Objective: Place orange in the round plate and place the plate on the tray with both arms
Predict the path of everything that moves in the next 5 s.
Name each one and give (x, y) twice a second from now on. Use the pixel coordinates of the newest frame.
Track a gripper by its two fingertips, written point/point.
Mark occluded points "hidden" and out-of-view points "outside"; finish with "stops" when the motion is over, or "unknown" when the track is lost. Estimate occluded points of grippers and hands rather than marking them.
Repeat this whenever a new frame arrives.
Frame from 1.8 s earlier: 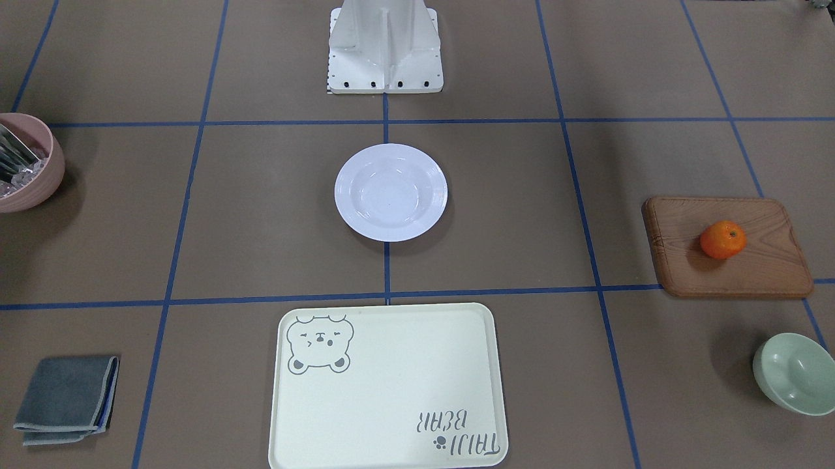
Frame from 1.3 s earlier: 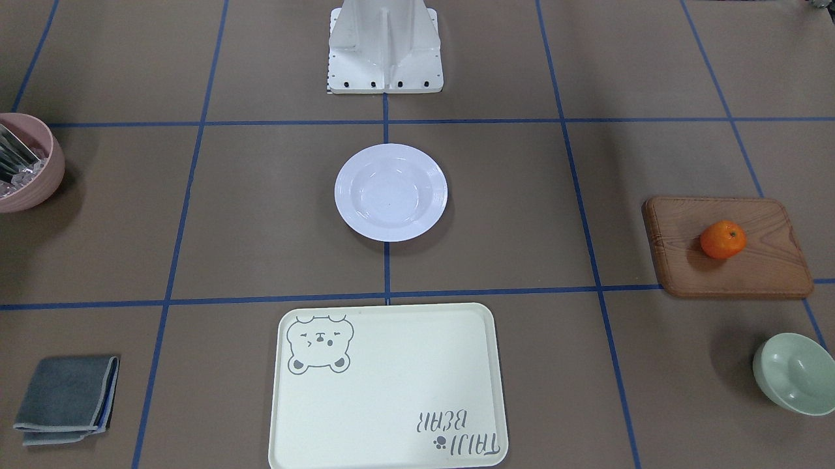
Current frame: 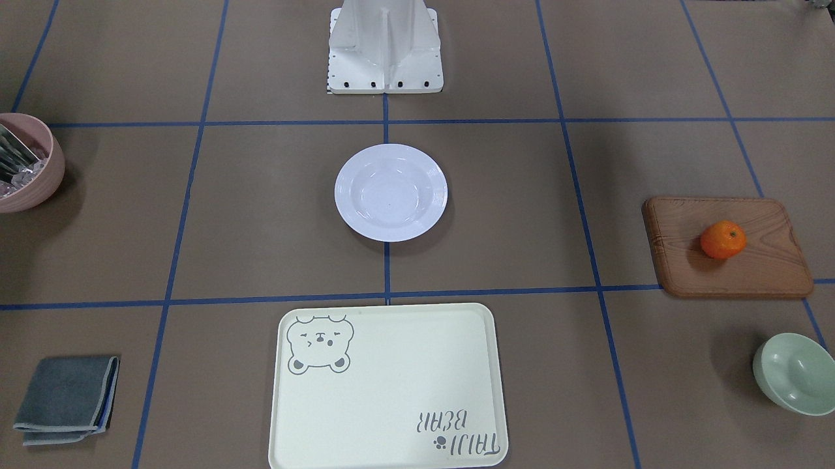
orange: (723, 240) (723, 240) (723, 240) (723, 240) (723, 240) (722, 240) (721, 240) (720, 240) (708, 241) (639, 239) (540, 236)
robot's left gripper: outside (827, 220)/(776, 220) (776, 228)/(730, 228) (760, 235)/(714, 234) (756, 237)/(711, 237) (759, 241)/(714, 241) (755, 243)/(709, 242) (751, 244)/(709, 243) (733, 241)/(699, 239) (689, 255)/(651, 255) (544, 232)/(507, 237)

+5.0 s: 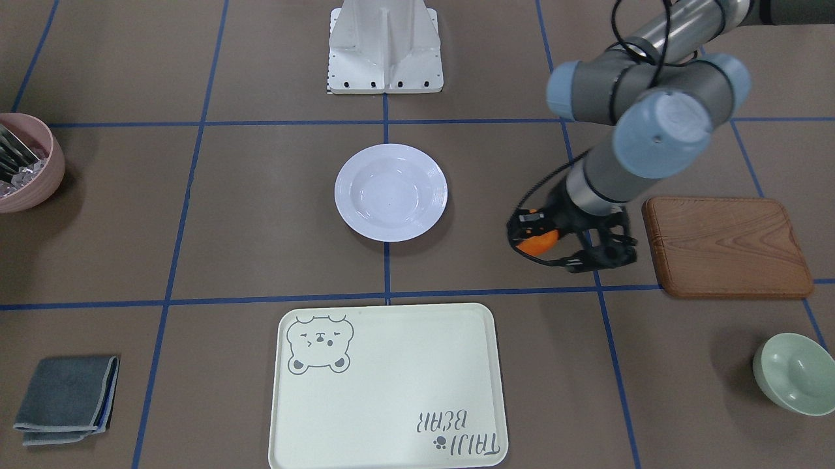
orange: (536, 236) (467, 212) (401, 190) stops
robot's left gripper: (539, 230)/(503, 235) (457, 193)/(423, 199) (424, 190)/(392, 195) (421, 197)/(389, 201) (431, 195)/(399, 199) (429, 180)/(385, 182) (490, 195)/(442, 199) (624, 239)/(572, 245) (726, 255)/(669, 260) (741, 255)/(684, 261) (746, 255)/(688, 261)
robot's right gripper: outside outside outside outside outside outside outside (75, 221)/(27, 227) (226, 226)/(188, 229) (287, 218)/(255, 225) (331, 194)/(304, 206)

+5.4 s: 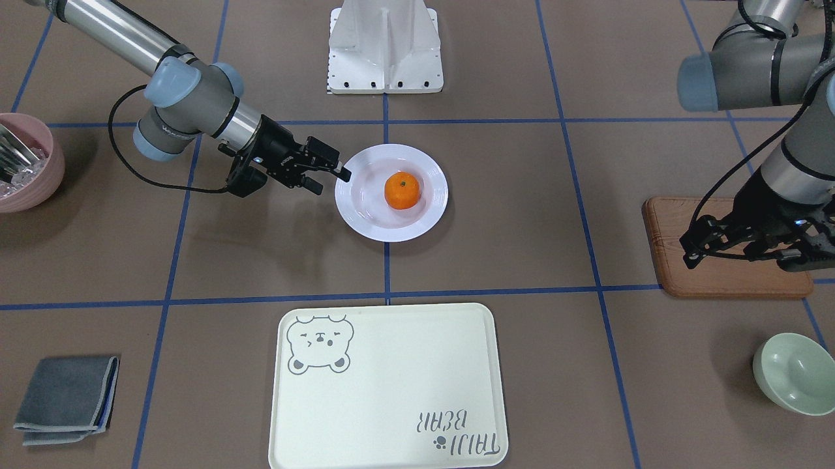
orange: (402, 190) (402, 190) (402, 190) (402, 190) (404, 190) (408, 190) (420, 193) (431, 197) (430, 216) (430, 236) (432, 305)
white round plate: (390, 193) (390, 193) (390, 193) (390, 193) (393, 193) (397, 193) (406, 193) (416, 193) (416, 208) (415, 223) (420, 289)
robot's right gripper: (354, 184)/(328, 196) (362, 187)/(336, 198) (369, 188)/(343, 200) (374, 190)/(347, 201) (381, 192)/(355, 203) (385, 192)/(359, 202) (387, 196)/(371, 201) (386, 198)/(383, 199) (396, 192)/(394, 193) (384, 214)/(382, 215) (385, 285)/(383, 285)

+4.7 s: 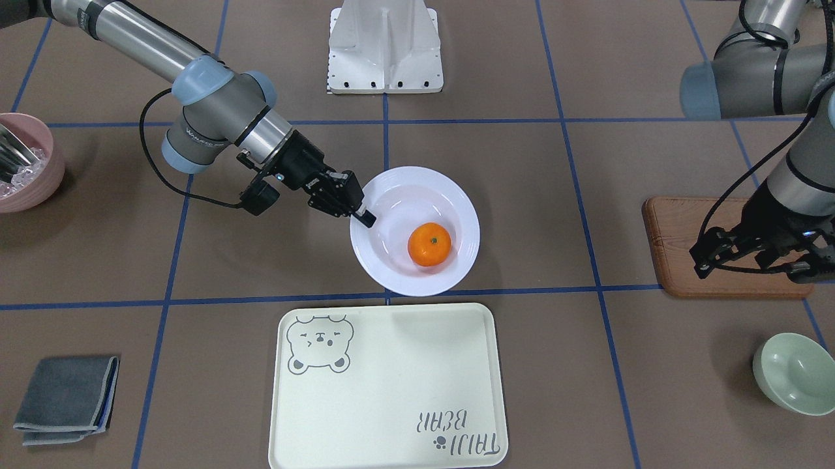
orange: (429, 245) (434, 359) (431, 376) (420, 386) (409, 397) (403, 397) stops
white round plate: (415, 231) (424, 342) (421, 358) (409, 370) (397, 381) stops
robot's left gripper: (760, 264)/(702, 272) (759, 265)/(702, 274) (760, 270)/(702, 279) (766, 273)/(707, 283) (766, 274)/(707, 284) (766, 274)/(707, 283) (767, 272)/(709, 282) (784, 261)/(725, 266) outside/(816, 220) outside outside
robot's right gripper: (376, 244)/(374, 245) (386, 325)/(384, 324) (371, 362)/(368, 361) (367, 365)/(365, 364) (363, 367)/(354, 362) (307, 341)/(268, 329) (185, 303)/(137, 296) (10, 244)/outside outside outside outside

